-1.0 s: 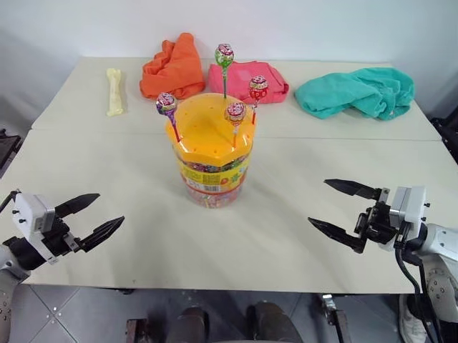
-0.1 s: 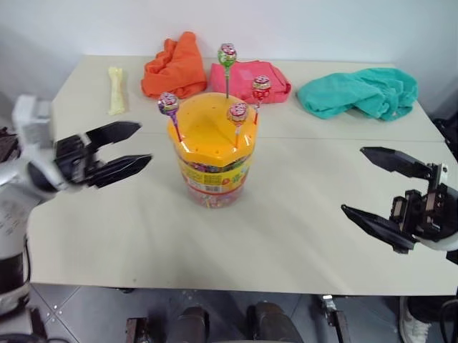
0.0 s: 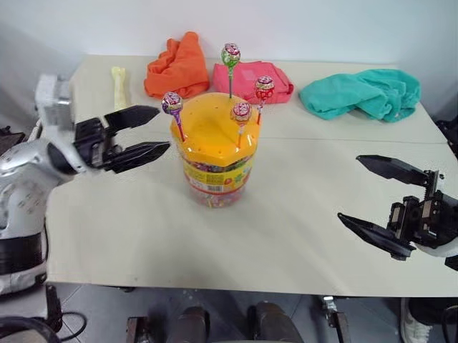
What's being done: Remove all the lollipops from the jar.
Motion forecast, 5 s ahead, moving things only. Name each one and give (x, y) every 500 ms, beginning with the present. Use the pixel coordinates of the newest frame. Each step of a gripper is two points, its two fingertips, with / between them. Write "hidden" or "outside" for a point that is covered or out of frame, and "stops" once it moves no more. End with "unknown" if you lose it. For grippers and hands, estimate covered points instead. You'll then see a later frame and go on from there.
purple lollipop: (175, 113) (167, 108) (95, 168) (85, 229) (85, 233) (78, 240) (78, 240) (79, 239) stops
red lollipop: (263, 96) (260, 95) (248, 96) (261, 97) (257, 97) (244, 97) (250, 87) (287, 105) (351, 205) (348, 207) (346, 214)
orange lollipop: (240, 121) (237, 121) (227, 122) (239, 121) (233, 122) (221, 124) (217, 129) (221, 128) (220, 128) (223, 129) (208, 127)
green lollipop: (230, 65) (227, 64) (215, 67) (228, 66) (223, 66) (208, 67) (217, 70) (219, 70) (219, 70) (220, 70) (216, 67)
candy jar with yellow lid: (215, 149) (213, 149) (203, 151) (213, 151) (209, 151) (199, 152) (201, 154) (204, 153) (205, 153) (206, 153) (202, 152)
left gripper: (160, 111)/(171, 144) (173, 108)/(177, 116) (102, 165)/(105, 167) (89, 228)/(91, 229) (60, 167)/(72, 182) (108, 149)/(119, 169) (107, 145)/(117, 166) (120, 156)/(127, 179) (150, 183)/(152, 210) (129, 171)/(134, 196) (119, 172)/(127, 194)
right gripper: (356, 157)/(338, 214) (351, 151)/(330, 205) (335, 144)/(318, 193) (303, 148)/(292, 191) (277, 101)/(262, 139) (247, 102)/(240, 119) (248, 96)/(244, 101) (283, 113)/(282, 116) (354, 206)/(352, 209) (324, 139)/(318, 169) (213, 131)/(213, 169)

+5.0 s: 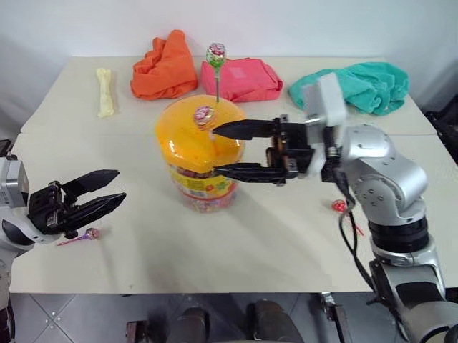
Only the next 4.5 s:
orange lollipop: (208, 127) (203, 138) (279, 91) (356, 121) (363, 167) (373, 207) hidden hidden (382, 214) (382, 212)
green lollipop: (216, 67) (213, 74) (216, 74) (217, 74) (210, 74) (213, 74) (212, 66) (237, 36) (380, 174) (382, 214)
candy jar with yellow lid: (202, 152) (198, 156) (201, 156) (202, 156) (197, 156) (200, 156) (196, 157) (196, 156) (210, 156) (210, 156)
left gripper: (119, 172)/(127, 194) (121, 172)/(128, 194) (134, 174)/(139, 201) (144, 180)/(148, 210) (130, 164)/(137, 191) (110, 149)/(119, 171) (109, 149)/(119, 170) (110, 152)/(121, 173) (148, 192)/(153, 219) (153, 194)/(158, 219)
right gripper: (213, 131)/(213, 169) (205, 144)/(204, 159) (276, 95)/(273, 104) (346, 113)/(343, 118) (331, 104)/(323, 123) (291, 84)/(282, 113) (240, 76)/(235, 91) (223, 45)/(220, 49) (376, 177)/(375, 179) (381, 207)/(373, 217)

